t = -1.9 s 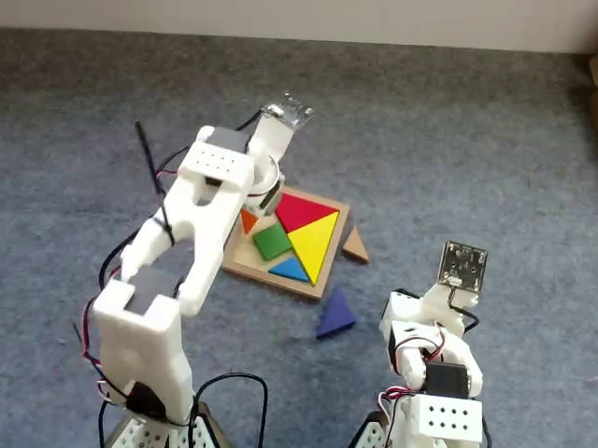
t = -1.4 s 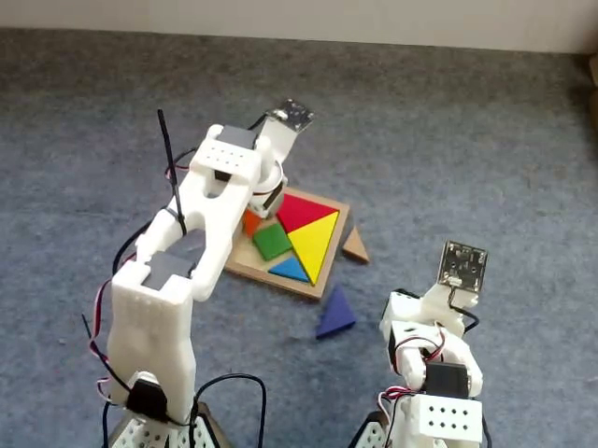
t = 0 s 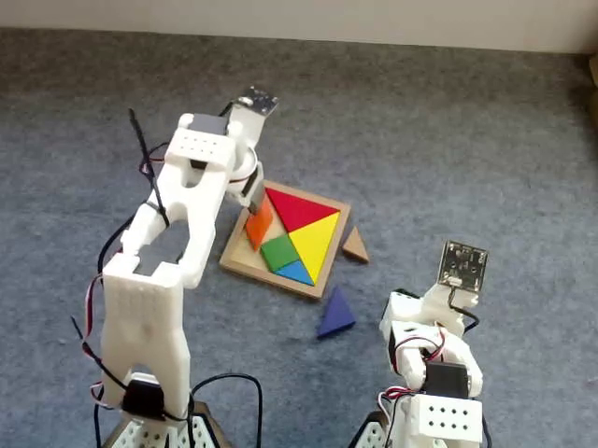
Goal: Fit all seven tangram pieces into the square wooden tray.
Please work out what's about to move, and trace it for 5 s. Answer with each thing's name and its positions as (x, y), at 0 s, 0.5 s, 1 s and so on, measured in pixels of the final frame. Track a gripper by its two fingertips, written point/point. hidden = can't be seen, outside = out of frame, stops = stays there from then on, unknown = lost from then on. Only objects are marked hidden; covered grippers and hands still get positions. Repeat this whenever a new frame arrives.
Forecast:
left gripper: (242, 208)/(254, 214) (245, 192)/(257, 197) (276, 198)/(289, 204) (308, 222)/(326, 233) (340, 246)/(363, 262) (345, 243)/(366, 259) (350, 240)/(369, 256) (353, 236)/(370, 251) (353, 232)/(367, 245) (345, 233)/(359, 245) (326, 246)/(344, 259)
right gripper: (411, 342)/(428, 346) (411, 342)/(428, 346) (419, 342)/(436, 348) (424, 341)/(440, 348) (428, 340)/(444, 348) stops

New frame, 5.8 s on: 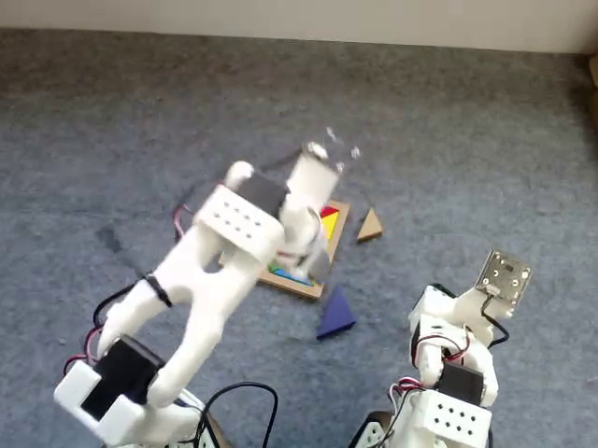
purple triangle piece: (335, 315) (335, 315) (335, 315) (335, 315) hidden hidden (254, 249) (248, 249) (243, 248) stops
left gripper: (295, 267)/(320, 282) (319, 301)/(351, 324) (320, 301)/(362, 331) (326, 309)/(370, 352) (333, 315)/(353, 342) (286, 278)/(295, 305) (240, 241)/(237, 269) (235, 239)/(230, 272) (225, 223)/(218, 252) (172, 198)/(182, 219) (142, 237)/(165, 248)
right gripper: (433, 341)/(448, 349) (433, 341)/(448, 349) (433, 341)/(448, 349) (433, 341)/(448, 349) (433, 341)/(448, 349) (433, 341)/(448, 349) (433, 341)/(448, 349) (433, 341)/(448, 349) (433, 341)/(448, 349) (433, 341)/(448, 349) (445, 341)/(463, 348)

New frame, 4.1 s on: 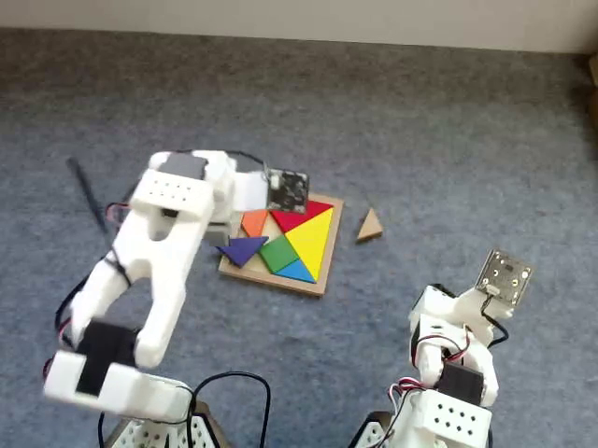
left gripper: (222, 218)/(215, 247) (159, 193)/(174, 212) (138, 248)/(163, 258) (140, 277)/(163, 285) stops
right gripper: (433, 341)/(448, 349) (433, 341)/(448, 349) (448, 342)/(467, 347) (426, 277)/(450, 280) (369, 232)/(396, 238) (361, 228)/(388, 235) (360, 227)/(387, 234) (361, 227)/(388, 235) (340, 220)/(368, 226) (330, 215)/(359, 222) (345, 216)/(374, 230)

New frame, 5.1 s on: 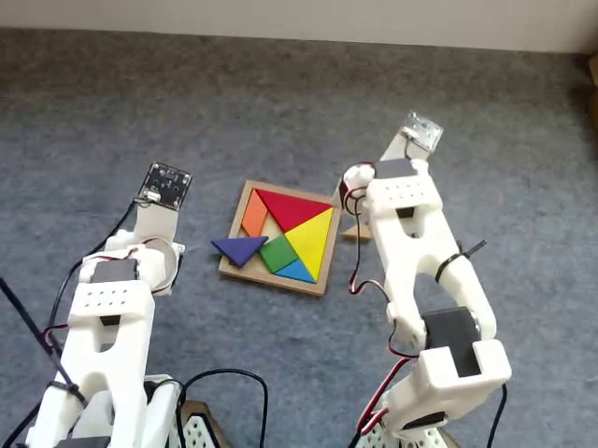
right gripper: (349, 216)/(377, 231) (345, 223)/(374, 239) (351, 223)/(376, 239) (350, 223)/(376, 239) (356, 228)/(375, 240) (353, 232)/(373, 243) (340, 237)/(366, 248) (341, 241)/(367, 248) (342, 245)/(368, 248) (344, 245)/(371, 246) (346, 239)/(373, 244)

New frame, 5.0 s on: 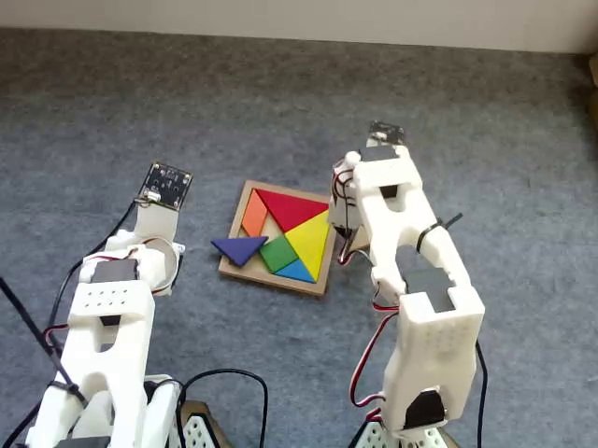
small tan triangle piece: (361, 240) (361, 238) (357, 232) (353, 226) hidden hidden hidden hidden hidden hidden hidden
left gripper: (141, 280)/(163, 287) (141, 280)/(163, 287) (141, 280)/(163, 287) (141, 280)/(163, 287) (142, 281)/(164, 288) (142, 281)/(164, 288) (138, 282)/(161, 288) (132, 283)/(154, 288) (127, 285)/(149, 288) (125, 285)/(148, 288) (121, 286)/(144, 288)
right gripper: (346, 239)/(373, 244) (349, 236)/(372, 242) (345, 230)/(368, 235) (342, 223)/(365, 228) (312, 218)/(335, 222) (282, 217)/(304, 218) (269, 219)/(292, 219) (265, 222)/(288, 221) (262, 229)/(286, 226) (263, 247)/(284, 243) (258, 261)/(277, 255)

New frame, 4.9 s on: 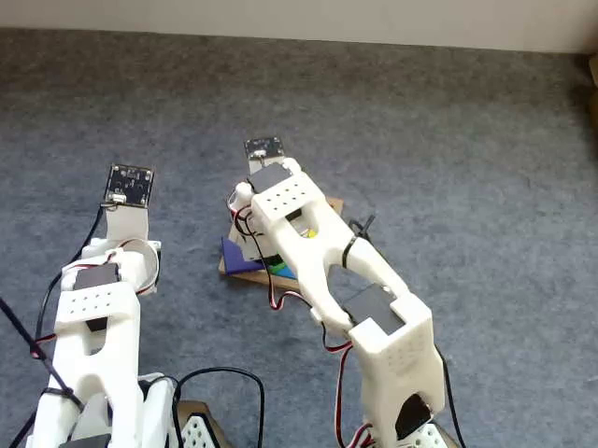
purple triangle piece: (237, 259) (238, 259) (246, 263) (254, 267) (262, 271) (257, 265) (252, 258) stops
left gripper: (124, 286)/(147, 288) (109, 288)/(132, 287) (109, 288)/(132, 287) (109, 288)/(132, 287) (109, 288)/(132, 287) (110, 288)/(132, 287) (111, 288)/(133, 287) (116, 287)/(138, 287) (122, 299)/(145, 299) (132, 309)/(155, 311) (148, 317)/(170, 322)
right gripper: (264, 262)/(283, 257) (234, 256)/(252, 248) (242, 259)/(260, 252) (250, 263)/(268, 256) (258, 266)/(277, 260) (272, 252)/(291, 247) (285, 238)/(305, 234) (337, 251)/(358, 246) (375, 301)/(395, 299) (397, 332)/(418, 333) (397, 337)/(418, 339)

